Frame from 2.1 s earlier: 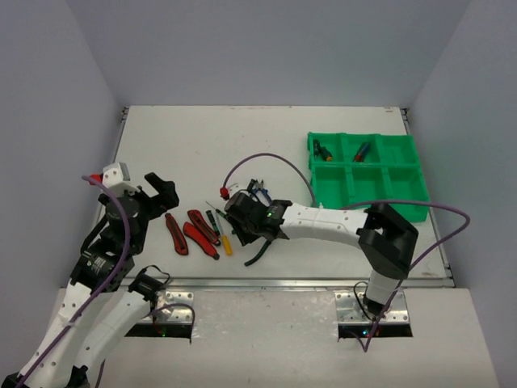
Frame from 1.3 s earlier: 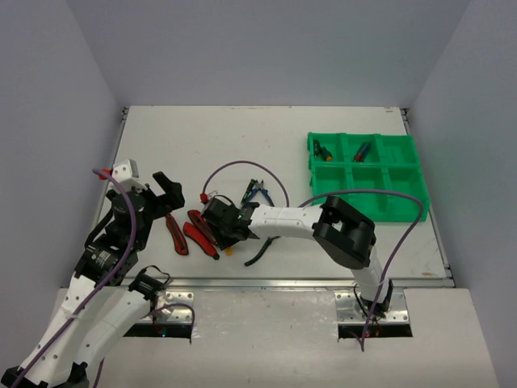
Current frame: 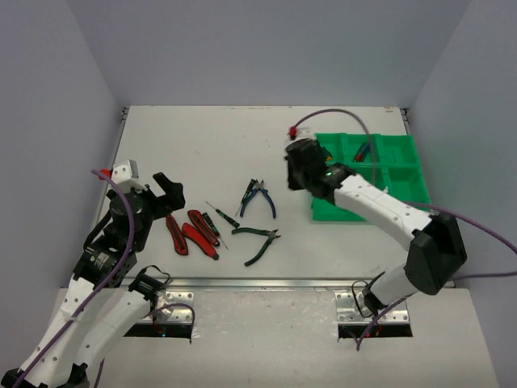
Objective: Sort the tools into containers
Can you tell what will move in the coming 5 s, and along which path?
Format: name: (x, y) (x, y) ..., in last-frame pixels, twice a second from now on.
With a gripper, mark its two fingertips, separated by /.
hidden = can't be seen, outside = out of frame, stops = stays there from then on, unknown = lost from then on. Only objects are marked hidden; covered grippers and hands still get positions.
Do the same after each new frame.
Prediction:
yellow-handled screwdriver: hidden (390, 145) (390, 146) (392, 154) hidden (394, 157) stops
blue-handled pliers: (258, 199) (258, 199) (258, 199) (258, 199) (258, 199) (258, 199) (258, 199) (258, 199) (263, 196) (311, 181) (324, 197)
robot's right gripper: (290, 180)/(291, 180) (393, 146)/(394, 146) (393, 145)/(394, 146) (389, 146)/(404, 150) (293, 157)/(313, 154) (249, 214)/(274, 203) (258, 210)/(273, 202) (270, 201)/(270, 201) (278, 196)/(278, 196) (339, 184)/(339, 184) (332, 207)/(333, 207)

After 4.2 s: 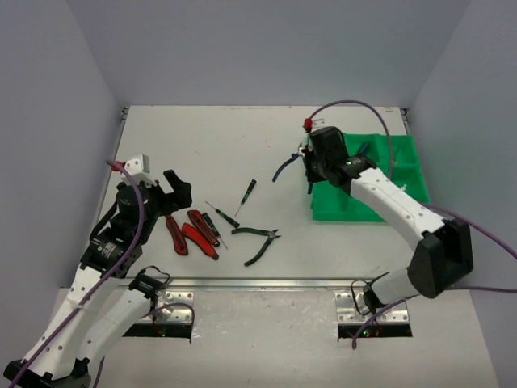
blue-handled pliers: (296, 168) (325, 192) (324, 200) (325, 195) (331, 197) stops
green-handled pliers: (258, 242) (258, 242) (258, 242) (258, 242) (258, 242) (258, 242) (258, 242) (258, 242) (255, 246) (267, 230) (313, 195)
robot's right gripper: (308, 173)/(308, 173) (336, 200)/(336, 200) (334, 208)/(334, 208) (334, 202)/(336, 202) (327, 197)/(342, 200) (302, 188)/(330, 188) (260, 235)/(288, 231) (247, 253)/(273, 253) (265, 252)/(266, 253) (281, 234)/(282, 234) (326, 200)/(327, 200)

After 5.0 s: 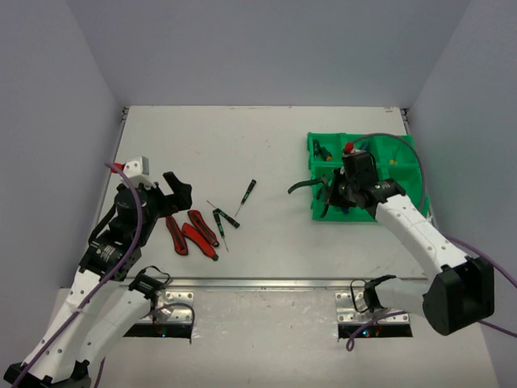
green-handled pliers: (317, 192) (326, 184) (327, 191) stops
black and green precision screwdriver: (247, 195) (247, 195) (247, 195) (247, 195) (247, 195) (247, 195) (248, 196) (256, 198) (278, 203) (286, 212) (304, 197)
robot's left gripper: (160, 191)/(189, 186) (161, 190)/(191, 186) (162, 191)/(192, 186) (163, 191)/(192, 186) (185, 199)/(213, 197) (236, 190)/(258, 193) (246, 192)/(253, 194) (254, 195)/(256, 195) (281, 199)/(282, 199) (290, 208)/(290, 209) (271, 198)/(290, 201)
robot's right gripper: (326, 200)/(327, 200) (335, 191)/(336, 191) (337, 193)/(339, 193) (328, 182)/(351, 189) (305, 200)/(328, 199) (308, 214)/(329, 211) (306, 216)/(327, 213) (304, 214)/(324, 212) (293, 199)/(304, 199) (286, 197)/(291, 196) (308, 175)/(311, 176)

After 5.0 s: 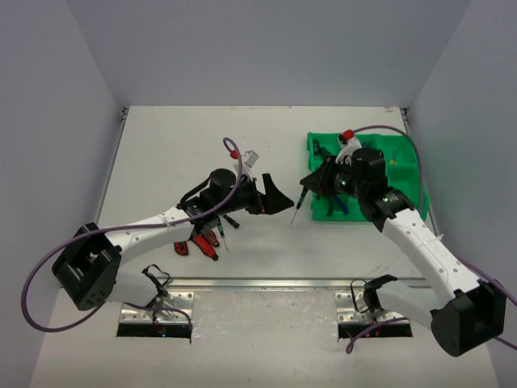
black and green precision screwdriver: (301, 197) (348, 188) (370, 188) (365, 191) (364, 191) (364, 191) (364, 191) hidden hidden (364, 191) (364, 191)
black and green precision screwdriver: (225, 216) (225, 216) (225, 216) (225, 216) (225, 216) (225, 216) (238, 214) (268, 208) (285, 204) (335, 185) (358, 187)
robot's left gripper: (275, 199)/(292, 202) (216, 198)/(243, 195) (207, 206)/(234, 204) (203, 213)/(231, 208) (216, 210)/(233, 205) (225, 216)/(236, 211) (239, 215)/(242, 214) (264, 217)/(266, 217) (285, 211)/(286, 211) (244, 199)/(269, 198) (201, 208)/(229, 203)
robot's right gripper: (303, 181)/(305, 181) (392, 154)/(395, 155) (375, 178)/(377, 180) (357, 165)/(381, 178) (341, 165)/(365, 174) (337, 169)/(360, 177) (336, 170)/(359, 178) (306, 177)/(322, 181) (280, 193)/(280, 193) (325, 173)/(325, 173) (389, 162)/(390, 163)

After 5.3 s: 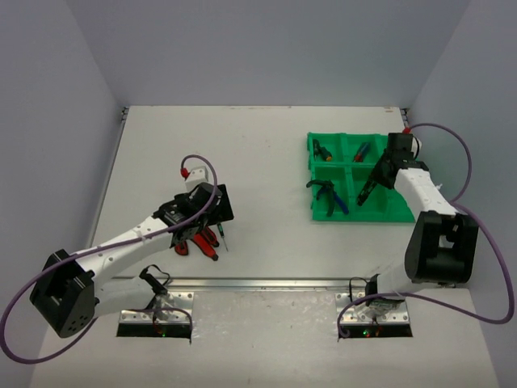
black and green precision screwdriver: (221, 228) (222, 228) (225, 229) (243, 224) (263, 218) (267, 221) (277, 213) (348, 175) (377, 179) (372, 187) (368, 192)
robot's left gripper: (200, 214)/(228, 209) (210, 217)/(236, 214) (219, 221)/(227, 220) (246, 218)/(247, 217) (268, 212)/(269, 212) (271, 215)/(271, 215) (271, 217)/(272, 218) (220, 188)/(246, 186) (194, 206)/(224, 204) (186, 211)/(216, 205) (174, 230)/(199, 216)
robot's right gripper: (374, 177)/(381, 181) (363, 161)/(383, 173) (345, 163)/(365, 174) (295, 175)/(312, 178) (265, 212)/(270, 210) (263, 210)/(268, 208) (265, 206)/(266, 206) (349, 153)/(352, 154) (387, 165)/(389, 166) (351, 163)/(376, 175) (326, 185)/(353, 189)

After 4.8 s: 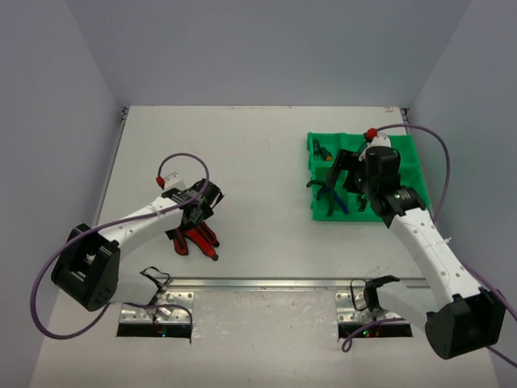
red and black utility knife: (204, 227) (204, 227) (204, 227) (202, 227) (206, 228) (240, 230) hidden (257, 221) (260, 221) (308, 202) (361, 179)
robot's left gripper: (174, 230)/(199, 216) (185, 215)/(208, 204) (191, 215)/(209, 207) (190, 220)/(206, 213) (193, 219)/(198, 217) (247, 206)/(250, 206) (254, 203)/(257, 202) (259, 202)/(262, 203) (264, 203)/(265, 205) (227, 170)/(251, 165) (176, 205)/(207, 199)
robot's right gripper: (328, 174)/(355, 179) (322, 188)/(349, 192) (322, 188)/(348, 191) (321, 188)/(347, 191) (317, 189)/(342, 191) (264, 218)/(279, 211) (250, 230)/(268, 217) (259, 232)/(272, 216) (258, 240)/(258, 233) (273, 209)/(275, 208) (380, 186)/(383, 187)

